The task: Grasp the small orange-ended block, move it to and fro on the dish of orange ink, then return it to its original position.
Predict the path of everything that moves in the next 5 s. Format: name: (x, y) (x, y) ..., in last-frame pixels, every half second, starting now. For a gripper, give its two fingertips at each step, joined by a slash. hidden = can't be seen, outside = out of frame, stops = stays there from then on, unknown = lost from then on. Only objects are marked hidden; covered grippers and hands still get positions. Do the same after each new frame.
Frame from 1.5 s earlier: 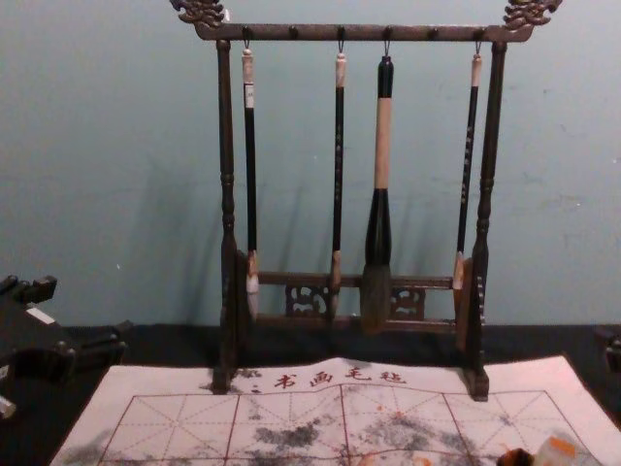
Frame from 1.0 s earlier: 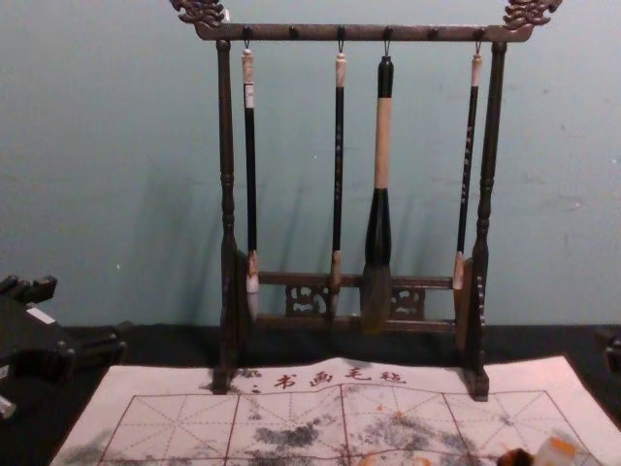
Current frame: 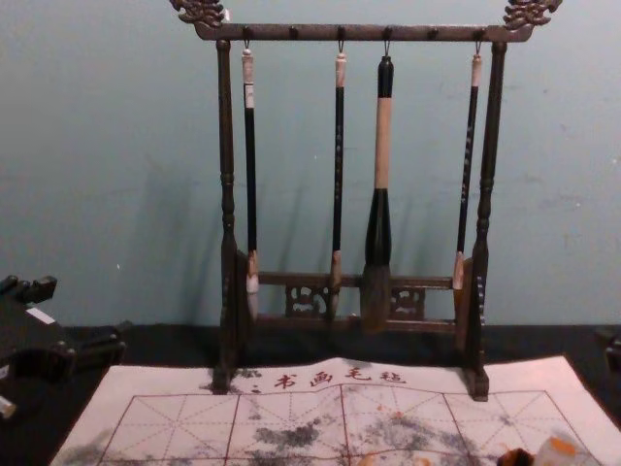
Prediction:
robot's right gripper: (604, 334)/outside (604, 334)/outside (601, 334)/outside (619, 326)/outside outside outside outside outside/(594, 410) outside/(581, 407) outside/(576, 410) outside/(575, 408)

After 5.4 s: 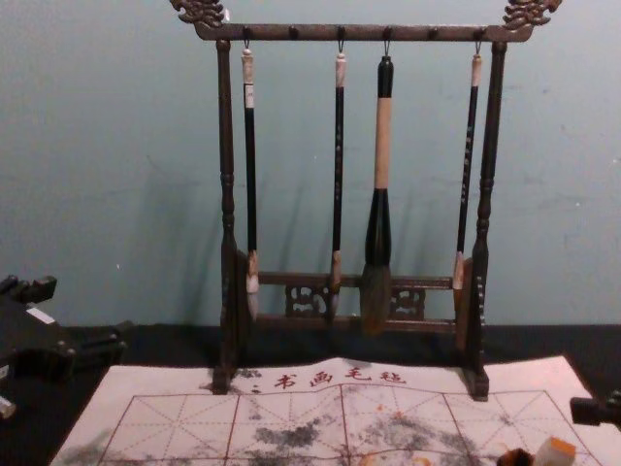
small orange-ended block: (553, 456) (553, 456) (555, 456) (557, 455) (556, 454) (556, 450) (570, 422) (558, 372) (488, 393) (435, 429) (411, 452)
robot's right gripper: outside/(575, 407) (551, 464)/(569, 417) (562, 448)/(567, 433) (566, 445)/(569, 437) (565, 444)/(568, 436) (570, 435)/(572, 427) (595, 394)/(597, 386) (582, 343)/(584, 335) (505, 368)/(507, 359) (452, 402)/(454, 392) (419, 437)/(420, 427)

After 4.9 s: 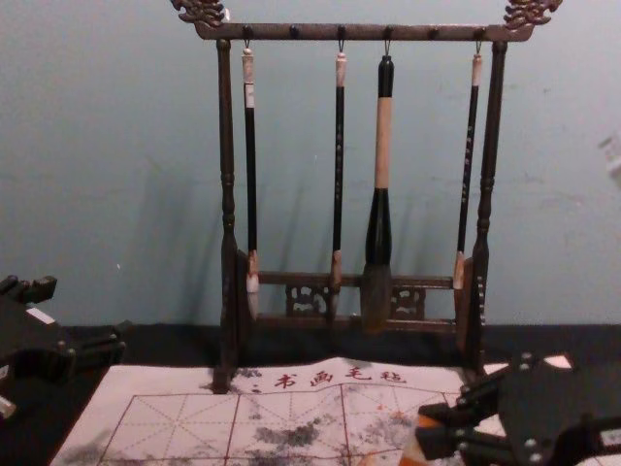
small orange-ended block: (414, 451) (391, 459) (376, 462) (367, 459) (363, 455) (372, 459) (381, 463) (381, 457) (379, 451) (375, 456) (370, 460)
robot's right gripper: (424, 433)/(425, 422) (395, 452)/(396, 441) (375, 461)/(376, 450) (360, 456)/(362, 445) (369, 438)/(370, 428) (397, 450)/(398, 439) outside/(384, 458) (372, 451)/(373, 440) (388, 432)/(389, 422) (399, 450)/(400, 439) (379, 463)/(379, 451)

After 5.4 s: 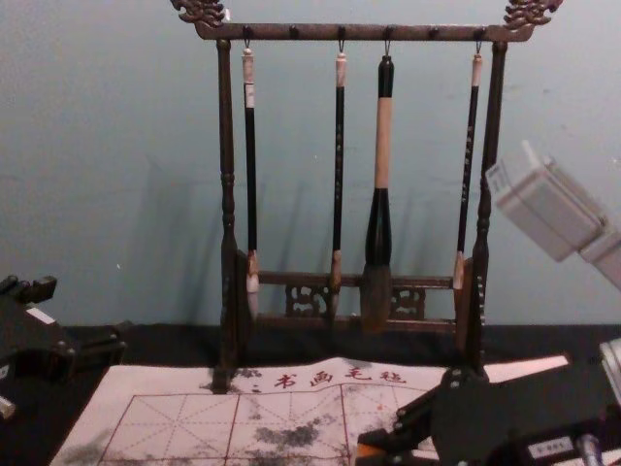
small orange-ended block: (366, 463) (362, 459) (374, 455) (387, 456) (380, 457) (373, 457) (377, 459) (390, 462) (398, 464) (385, 461) (387, 454)
robot's right gripper: (364, 462)/(365, 451) (360, 452)/(362, 442) (378, 440)/(380, 430) (399, 459)/(400, 449) outside (370, 464)/(371, 453) (384, 437)/(386, 427) (403, 449)/(403, 438) outside/(398, 457) (384, 457)/(385, 447) (395, 438)/(396, 428)

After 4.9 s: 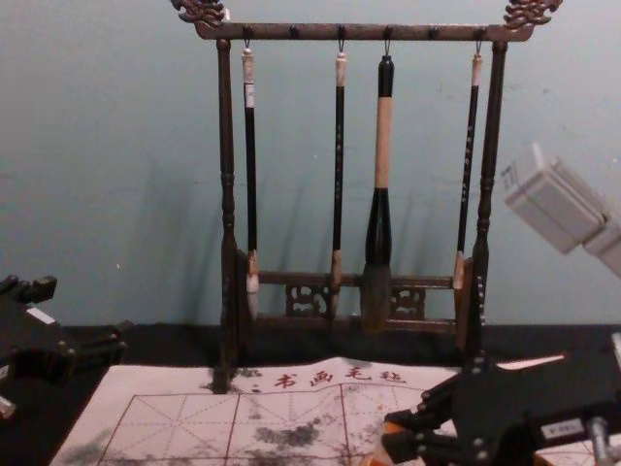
small orange-ended block: (383, 453) (402, 454) (411, 436) (460, 402) (530, 386) (552, 412) (556, 430) (551, 441) (543, 453) stops
robot's right gripper: (391, 440)/(392, 430) (404, 440)/(405, 430) (411, 414)/(412, 404) (478, 367)/(479, 358) (547, 357)/(549, 349) (566, 384)/(568, 375) (571, 404)/(572, 395) (560, 419)/(561, 411) (551, 441)/(552, 432) (548, 448)/(549, 439) (546, 446)/(548, 437)

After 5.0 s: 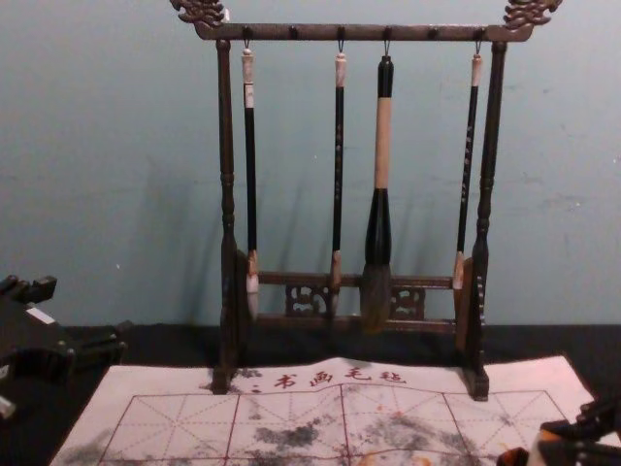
small orange-ended block: (542, 456) (543, 456) (546, 454) (557, 454) stops
robot's right gripper: (546, 446)/(548, 437) (547, 446)/(548, 437) (542, 453)/(545, 430) outside/(545, 413) outside/(549, 405) (537, 337)/(576, 287) (601, 330)/outside (613, 396)/outside stops

